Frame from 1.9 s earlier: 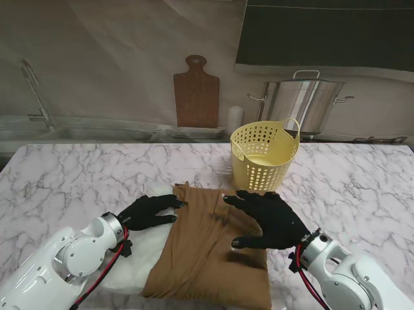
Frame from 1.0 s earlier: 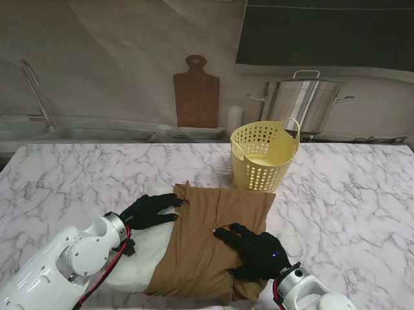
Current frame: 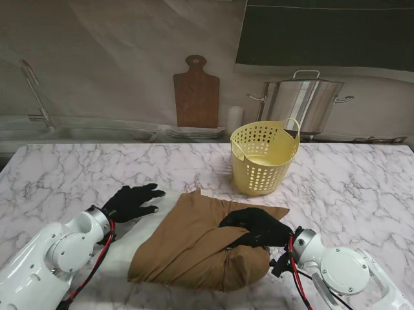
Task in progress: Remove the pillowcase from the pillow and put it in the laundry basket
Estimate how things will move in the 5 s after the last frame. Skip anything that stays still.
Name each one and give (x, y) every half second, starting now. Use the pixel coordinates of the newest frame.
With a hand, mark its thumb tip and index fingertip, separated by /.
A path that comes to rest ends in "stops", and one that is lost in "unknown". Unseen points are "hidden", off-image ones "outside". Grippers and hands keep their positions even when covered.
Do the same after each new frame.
brown pillowcase: (204, 242) (206, 235) (206, 236) (204, 231) (206, 225) (216, 218) (228, 216) (227, 219) (221, 217) (215, 215) (212, 217)
white pillow: (186, 239) (186, 232) (186, 234) (187, 228) (191, 221) (202, 212) (213, 211) (213, 213) (206, 212) (201, 209) (199, 210)
left robot hand: (157, 209)/(164, 193) (139, 210)/(147, 197) (142, 213)/(158, 186) (142, 215)/(161, 188) (141, 216)/(158, 192) (144, 207)/(154, 184) (148, 205)/(157, 184) (148, 207)/(157, 186) (149, 209)/(158, 188) (147, 208)/(153, 187) (137, 197)/(137, 175)
right robot hand: (228, 247)/(219, 226) (233, 231)/(226, 210) (235, 226)/(226, 207) (235, 219)/(225, 200) (237, 208)/(227, 191) (263, 201)/(257, 167) (287, 196)/(298, 156) (264, 228)/(270, 172) (238, 232)/(238, 179) (228, 223)/(224, 187) (228, 226)/(223, 197)

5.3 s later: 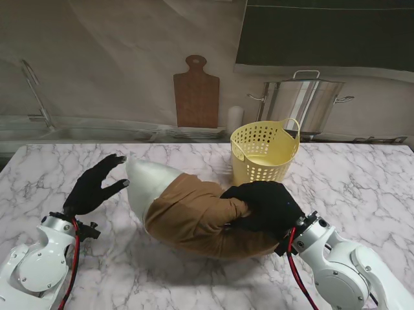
brown pillowcase: (210, 218) (209, 213) (208, 208) (208, 206) (208, 207) (212, 208) (218, 211) (223, 212) (217, 209) (218, 208) (228, 213)
white pillow: (197, 211) (196, 206) (195, 202) (196, 203) (197, 204) (201, 207) (207, 210) (211, 211) (208, 208) (209, 208) (213, 209)
left robot hand: (127, 183)/(125, 158) (129, 166)/(127, 133) (133, 153)/(131, 116) (146, 168)/(149, 133) (156, 181)/(160, 142) (162, 185)/(162, 157) (167, 187)/(164, 168) (168, 187)/(166, 168) (164, 184)/(165, 165) (166, 184)/(166, 164) (168, 179)/(163, 163)
right robot hand: (226, 225)/(221, 196) (223, 214)/(218, 186) (219, 205)/(215, 178) (220, 203)/(217, 176) (219, 204)/(215, 177) (227, 208)/(225, 180) (237, 214)/(237, 185) (246, 220)/(241, 187) (233, 220)/(223, 175) (229, 214)/(219, 181) (247, 214)/(240, 199)

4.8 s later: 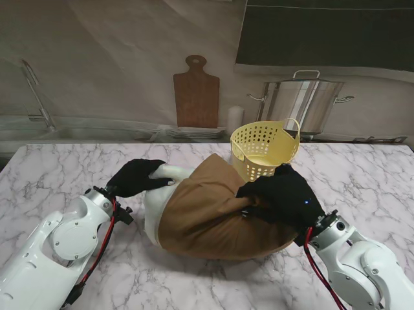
brown pillowcase: (225, 211) (232, 217) (228, 215) (219, 210) (218, 208) (220, 210) (227, 213) (236, 218) (244, 222) (243, 224) (240, 223)
white pillow: (212, 210) (214, 209) (209, 205) (202, 203) (202, 204) (204, 208) (209, 212) (215, 216) (220, 218) (218, 218) (214, 218)
left robot hand: (173, 182)/(166, 163) (161, 176)/(160, 163) (154, 164)/(155, 143) (162, 161)/(162, 123) (175, 176)/(181, 137) (179, 185)/(185, 161) (184, 188)/(184, 169) (192, 189)/(189, 171) (192, 187)/(188, 171) (186, 185)/(181, 169) (177, 181)/(172, 167)
right robot hand: (243, 212)/(237, 195) (252, 217)/(245, 203) (244, 212)/(238, 199) (231, 204)/(225, 191) (229, 202)/(223, 189) (229, 203)/(223, 189) (242, 207)/(237, 194) (260, 212)/(256, 200) (273, 216)/(270, 205) (270, 217)/(267, 205) (269, 213)/(265, 200)

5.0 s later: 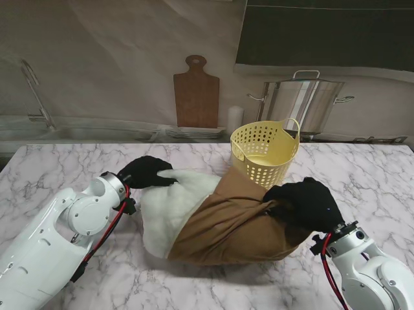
brown pillowcase: (239, 222) (252, 229) (266, 238) (281, 247) (298, 257) (304, 254) (306, 246) (300, 223) (275, 245) (275, 247) (278, 248)
white pillow: (213, 217) (219, 223) (217, 226) (206, 227) (195, 227) (184, 227) (173, 227) stops
left robot hand: (177, 181)/(172, 167) (176, 186)/(171, 172) (166, 188)/(162, 175) (153, 190)/(150, 179) (140, 192)/(137, 183) (127, 180)/(123, 168) (114, 163)/(108, 145) (147, 154)/(142, 131) (162, 168)/(158, 147) (163, 172)/(160, 151) (163, 174)/(159, 155)
right robot hand: (267, 212)/(264, 200) (287, 223)/(283, 211) (301, 230)/(299, 218) (318, 227)/(315, 214) (336, 222)/(332, 209) (338, 212)/(333, 199) (334, 199)/(329, 186) (319, 177)/(312, 165) (280, 212)/(275, 201) (269, 228)/(266, 212) (261, 243)/(260, 221)

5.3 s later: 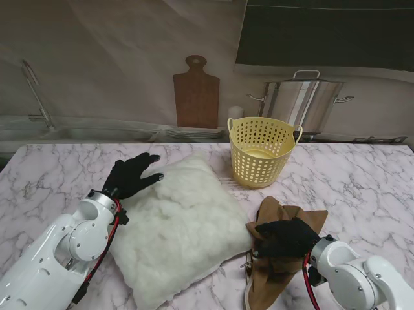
brown pillowcase: (279, 249) (280, 249) (280, 250) (282, 250) (285, 240) (290, 194) (277, 149) (266, 125) (262, 116) (259, 123) (258, 137)
left robot hand: (162, 176)/(159, 157) (162, 177)/(159, 157) (163, 178)/(160, 159) (164, 180)/(161, 161) (164, 180)/(161, 161) (164, 181)/(161, 162) (163, 180)/(159, 163) stops
right robot hand: (255, 254)/(256, 228) (266, 246)/(269, 201) (262, 247)/(266, 202) (265, 246)/(266, 217) (273, 229)/(273, 209) (278, 181)/(279, 163) (264, 136)/(263, 119) (254, 109)/(251, 94) (253, 99)/(249, 84) (252, 111)/(247, 93) (252, 134)/(246, 113)

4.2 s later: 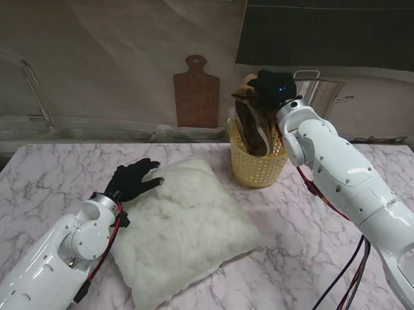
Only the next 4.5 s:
brown pillowcase: (260, 115) (259, 129) (258, 143) (259, 145) (261, 145) (262, 143) (264, 142) stops
left robot hand: (163, 181)/(160, 164) (163, 182)/(159, 165) (162, 183)/(159, 166) (162, 183)/(159, 166) (162, 183)/(159, 166) (162, 183)/(158, 166) (159, 177)/(156, 159) (162, 167)/(159, 149) (171, 167)/(170, 150) (177, 176)/(176, 161)
right robot hand: (252, 98)/(248, 83) (252, 121)/(247, 102) (252, 144)/(245, 121) (253, 145)/(248, 119) (253, 142)/(252, 113) (257, 150)/(255, 115) (250, 147)/(248, 111) (236, 158)/(238, 121) (235, 181)/(240, 149) (246, 189)/(253, 161)

